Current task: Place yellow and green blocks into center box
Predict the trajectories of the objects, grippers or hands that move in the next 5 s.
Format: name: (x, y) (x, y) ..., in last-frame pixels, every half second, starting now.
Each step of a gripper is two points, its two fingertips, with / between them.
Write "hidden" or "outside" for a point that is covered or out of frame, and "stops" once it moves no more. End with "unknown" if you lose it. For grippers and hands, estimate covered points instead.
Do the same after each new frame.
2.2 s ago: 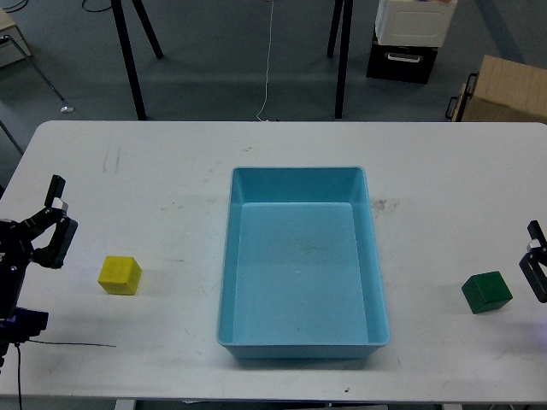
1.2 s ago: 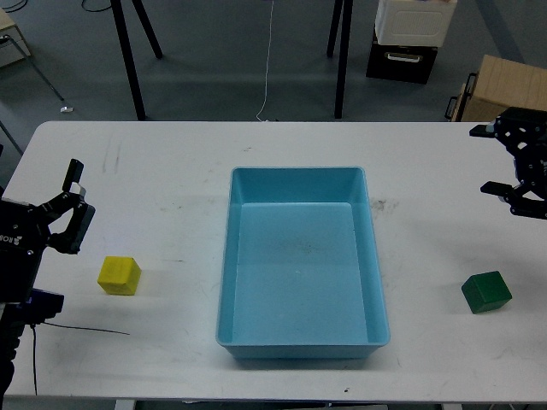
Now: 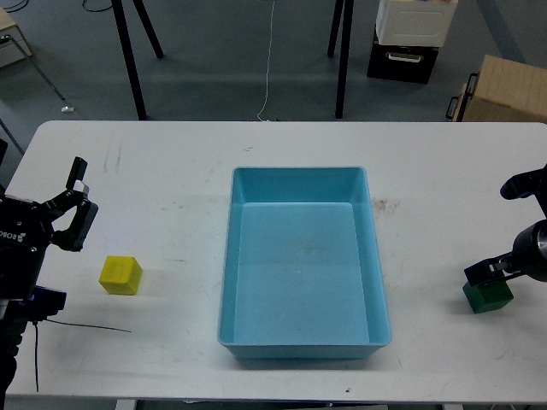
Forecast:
green block: (487, 292) (487, 292) (483, 278) (343, 182) (289, 244) (295, 248) stops
robot's left gripper: (10, 139)/(85, 160) (15, 145)/(88, 166) (24, 146)/(97, 167) (34, 146)/(105, 168) (33, 148)/(104, 168) (33, 147)/(104, 168) (35, 139)/(107, 161) (36, 139)/(107, 162) (36, 135)/(107, 157) (38, 149)/(107, 170) outside/(51, 143)
robot's right gripper: (469, 280)/(520, 270) (468, 311)/(512, 301) (481, 290)/(482, 290) (355, 184)/(355, 184) (271, 261)/(303, 244) (267, 244)/(311, 224) (281, 18)/(323, 52) outside outside outside outside

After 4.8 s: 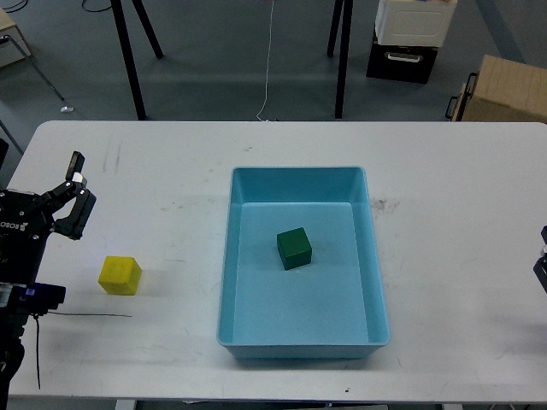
yellow block: (120, 275) (120, 275) (120, 275) (120, 275) (118, 275) (111, 276) (94, 274) (129, 168) (273, 193) (320, 251) (333, 275)
robot's left gripper: (19, 142)/(89, 159) outside outside (186, 66)/(140, 89) (131, 224)/(82, 219) (121, 257)/(74, 253) (98, 254)/(94, 253) (108, 169)/(108, 169) (293, 149)/(291, 149) (337, 226)/(303, 210) (338, 180)/(293, 170)
robot's right gripper: outside outside outside outside outside/(541, 240) outside/(541, 240) outside/(543, 242) outside/(542, 242) outside outside outside

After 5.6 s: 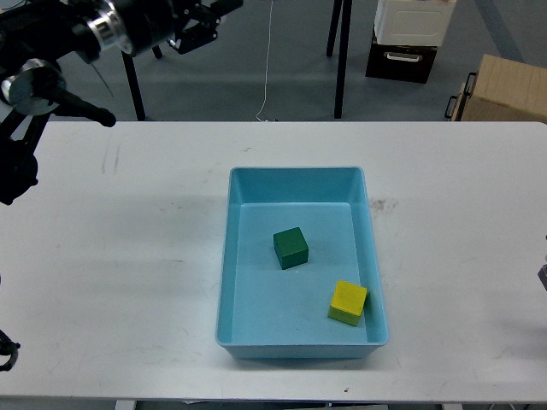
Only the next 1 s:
robot's left gripper: outside outside/(32, 81) outside/(32, 209)

